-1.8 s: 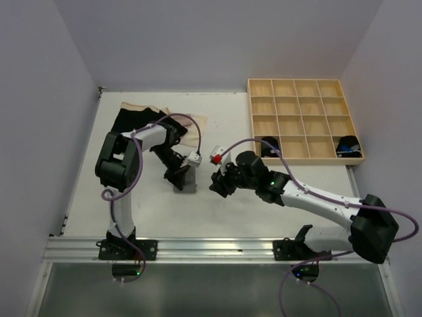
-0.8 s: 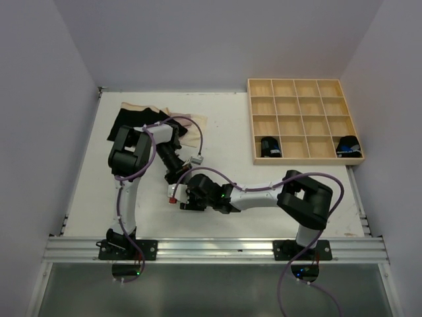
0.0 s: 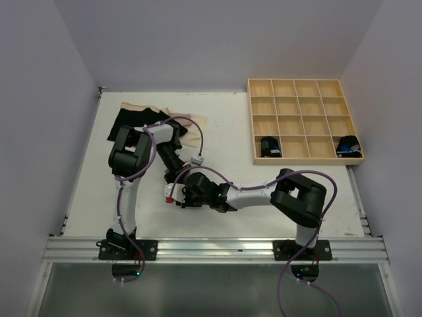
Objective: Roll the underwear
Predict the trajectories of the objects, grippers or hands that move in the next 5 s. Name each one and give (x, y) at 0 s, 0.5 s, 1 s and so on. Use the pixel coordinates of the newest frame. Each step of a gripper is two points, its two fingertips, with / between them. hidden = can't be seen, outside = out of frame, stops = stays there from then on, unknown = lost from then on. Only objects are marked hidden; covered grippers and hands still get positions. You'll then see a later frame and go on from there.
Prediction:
grey underwear: (182, 179) (179, 180) (175, 180) (174, 179) (172, 177) (173, 178) (175, 179) stops
robot's left gripper: (181, 195)/(180, 196) (179, 189)/(177, 193) (142, 149)/(145, 159) (153, 185)/(153, 200) (169, 188)/(166, 200) (171, 188)/(170, 191) (174, 184)/(173, 187) (175, 181)/(174, 183) (175, 183)/(174, 185) stops
robot's right gripper: (184, 199)/(185, 195) (183, 196)/(183, 195) (182, 194)/(182, 193) (178, 192)/(178, 192) (177, 192)/(177, 192) (177, 191)/(177, 191) (197, 184)/(202, 182) (193, 187)/(198, 178) (180, 199)/(182, 185) (178, 195)/(179, 181) (179, 187)/(179, 185)

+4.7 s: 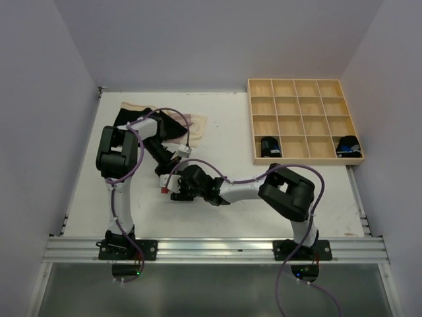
robot's left gripper: (174, 185)/(174, 186) (174, 180)/(172, 185) (147, 151)/(149, 161) (159, 185)/(159, 199) (172, 189)/(169, 198) (174, 187)/(173, 188) (176, 183)/(176, 185) (178, 181)/(177, 182) (178, 184)/(178, 185) (177, 179)/(176, 183) (150, 155)/(152, 165)
robot's right gripper: (179, 192)/(181, 179) (179, 189)/(179, 187) (181, 194)/(181, 192) (179, 193)/(179, 192) (177, 194)/(178, 194) (179, 193)/(182, 189) (205, 182)/(213, 176) (192, 189)/(197, 178) (184, 194)/(188, 179) (184, 187)/(184, 186) (180, 189)/(181, 187)

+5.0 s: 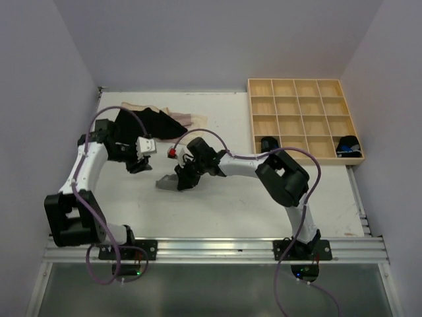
grey underwear: (171, 183) (169, 184) (169, 184) (169, 184) (169, 183) hidden hidden (167, 197) (199, 185) (257, 161) (314, 138)
robot's left gripper: (151, 157)/(152, 168) (164, 182)/(162, 195) (168, 185)/(167, 190) (170, 184)/(168, 188) (172, 184)/(170, 186) (173, 193)/(172, 194) (172, 194)/(171, 196) (171, 198)/(170, 200) (175, 158)/(172, 172) (173, 137)/(175, 157) (179, 137)/(180, 157)
robot's right gripper: (179, 189)/(180, 187) (176, 190)/(177, 189) (176, 192)/(176, 191) (194, 184)/(201, 178) (197, 180)/(204, 169) (179, 203)/(183, 187) (176, 203)/(180, 188) (175, 198)/(176, 196) (194, 202)/(195, 198) (252, 152)/(256, 150) (315, 142)/(320, 141)

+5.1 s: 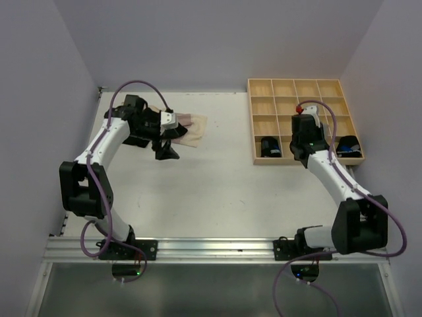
grey underwear: (323, 134) (334, 135) (330, 137) (319, 146) stops
robot's left gripper: (179, 137)/(180, 157) (181, 138)/(180, 159) (180, 141)/(178, 162) (181, 146)/(178, 166) (181, 147)/(178, 166) (181, 145)/(178, 165) (181, 146)/(178, 164) (180, 142)/(179, 160) (162, 120)/(173, 135) (147, 131)/(155, 137) (145, 130)/(155, 138)
robot's right gripper: (321, 145)/(326, 144) (332, 145)/(336, 144) (328, 146)/(332, 145) (319, 151)/(323, 151) (318, 150)/(322, 152) (317, 150)/(321, 152) (309, 149)/(320, 153) (313, 135)/(325, 141) (255, 116)/(269, 115) (223, 146)/(235, 143) (213, 139)/(224, 136)

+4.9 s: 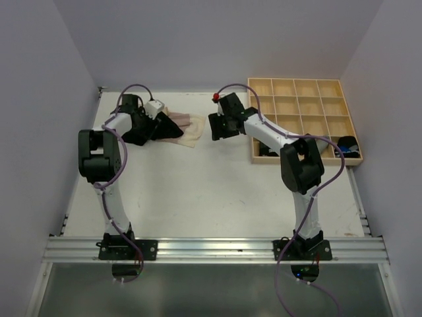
black underwear with beige waistband: (143, 125) (144, 125) (145, 125) (154, 123) (183, 179) (195, 202) (196, 189) (195, 166) (195, 142) (191, 156) (188, 173)
robot's left gripper: (144, 129)/(154, 136) (143, 121)/(153, 129) (139, 135)/(143, 138) (149, 112)/(149, 112) (168, 143)/(169, 150) (160, 163)/(162, 172) (157, 183)/(160, 191) (162, 192)/(162, 192) (151, 127)/(151, 127) (148, 172)/(150, 187) (155, 165)/(157, 171)
robot's right gripper: (213, 138)/(224, 136) (214, 142)/(224, 140) (214, 145)/(225, 142) (219, 143)/(229, 140) (235, 131)/(246, 129) (225, 159)/(234, 156) (224, 182)/(232, 179) (226, 182)/(226, 182) (220, 129)/(220, 129) (229, 171)/(237, 160) (222, 175)/(223, 174)

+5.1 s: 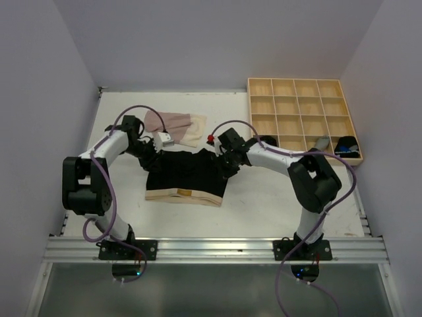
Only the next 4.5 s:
black underwear with beige waistband: (187, 178) (189, 180) (192, 186) (192, 186) (192, 186) (192, 188) (192, 190) (191, 189) (189, 187) (187, 184)
robot's left gripper: (159, 166)/(161, 171) (162, 192)/(162, 196) (155, 158)/(158, 166) (149, 172)/(153, 175) (151, 173)/(151, 173) (144, 189)/(149, 194) (161, 148)/(166, 155) (174, 164)/(177, 170) (170, 170)/(170, 170) (152, 165)/(153, 166)
robot's right gripper: (218, 181)/(220, 180) (219, 185)/(221, 184) (225, 176)/(226, 175) (227, 179)/(228, 178) (229, 184)/(230, 183) (229, 181)/(230, 180) (225, 174)/(227, 173) (230, 188)/(231, 187) (227, 184)/(229, 183) (221, 166)/(222, 165)

